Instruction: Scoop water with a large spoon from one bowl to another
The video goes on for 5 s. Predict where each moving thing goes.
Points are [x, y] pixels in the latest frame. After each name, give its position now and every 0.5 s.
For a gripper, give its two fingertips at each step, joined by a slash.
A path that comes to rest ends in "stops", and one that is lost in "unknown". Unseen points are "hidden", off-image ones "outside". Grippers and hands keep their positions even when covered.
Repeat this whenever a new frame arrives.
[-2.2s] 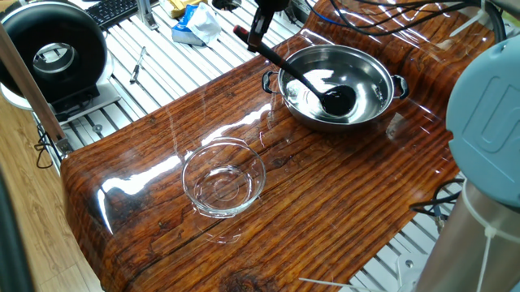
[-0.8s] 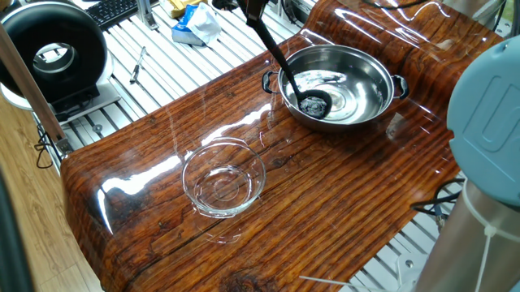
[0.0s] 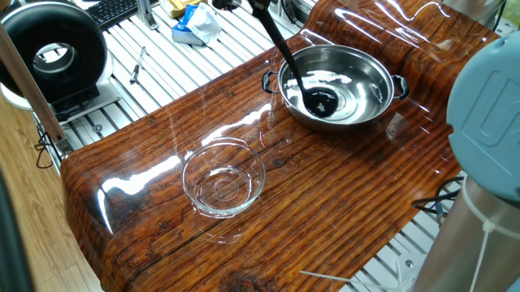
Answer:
black ladle: [297, 66] [302, 66] [303, 62] [299, 60] [290, 61] [276, 66] [260, 75] [256, 79] [251, 82] [247, 86] [246, 84]
gripper: [257, 14]/[257, 14] [261, 12]/[261, 12] [261, 7]/[261, 7] [256, 3]/[256, 2] [246, 1]/[246, 1] [230, 5]/[230, 4] [215, 13]/[216, 13] [206, 23]/[206, 22] [204, 27]/[205, 27] [203, 31]/[204, 30] [199, 30]/[199, 29]

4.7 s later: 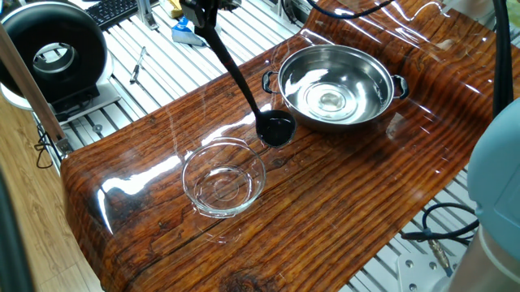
black ladle: [247, 85] [246, 84] [244, 83] [240, 84] [218, 95] [192, 108] [165, 121] [159, 127] [157, 132] [159, 135] [163, 137]
gripper: [203, 31]/[203, 30] [199, 29]/[199, 29] [200, 30]/[200, 29] [194, 28]/[195, 28] [177, 32]/[178, 31] [150, 42]/[150, 41] [125, 51]/[125, 51] [114, 59]/[114, 59] [110, 65]/[110, 65] [116, 69]/[117, 68] [122, 70]/[122, 69]

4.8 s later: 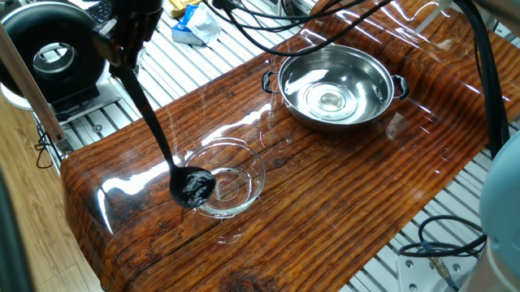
black ladle: [162, 135] [164, 138] [164, 140] [168, 139] [171, 137] [172, 135] [172, 134] [176, 131] [184, 124] [186, 119] [176, 119]
gripper: [122, 69]/[122, 69] [124, 72]/[125, 72] [128, 74]/[128, 74] [134, 72]/[135, 72] [138, 68]/[139, 68] [143, 66]/[144, 66] [144, 64]/[144, 64] [149, 62]/[149, 62] [158, 59]/[159, 59] [159, 55]/[159, 55] [153, 52]/[154, 52]

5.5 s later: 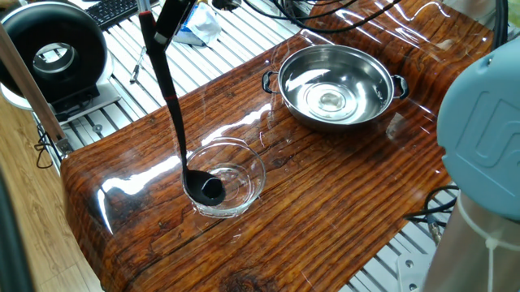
black ladle: [179, 118] [200, 118] [215, 114] [217, 113] [217, 113] [212, 114] [205, 114] [199, 109] stops
gripper: [154, 52]/[154, 52] [169, 57]/[169, 57] [183, 57]/[183, 57] [186, 54]/[186, 53] [189, 51]/[189, 51] [186, 50]/[186, 50] [179, 49]/[179, 49] [175, 46]/[175, 46] [174, 41]/[174, 41] [177, 42]/[178, 42] [179, 42]/[179, 42]

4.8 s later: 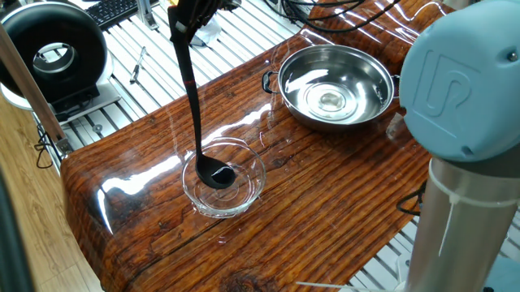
black ladle: [196, 107] [195, 107] [193, 105] [191, 103] [191, 101] [193, 102] [200, 106] [209, 109] [208, 108] [213, 105] [227, 100]
gripper: [178, 42]/[178, 42] [180, 42]/[180, 43] [178, 40]/[179, 40] [178, 36]/[178, 36] [178, 34]/[178, 34] [177, 32]/[177, 32] [185, 41]/[185, 41] [193, 47]/[193, 47] [192, 43]/[192, 43] [193, 39]/[193, 39] [198, 35]/[199, 35]

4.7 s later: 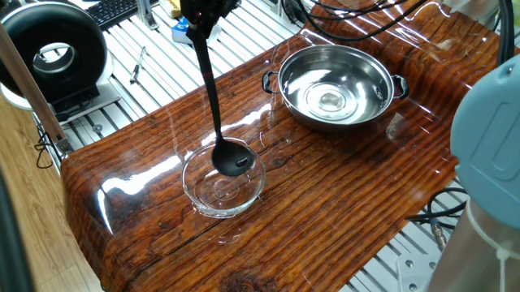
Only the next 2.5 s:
black ladle: [215, 104] [235, 98] [255, 92] [268, 94] [273, 105] [276, 114]
gripper: [195, 37]/[195, 37] [204, 31]/[204, 31] [222, 24]/[223, 24] [238, 29]/[238, 29] [245, 44]/[245, 44] [249, 59]/[249, 58]

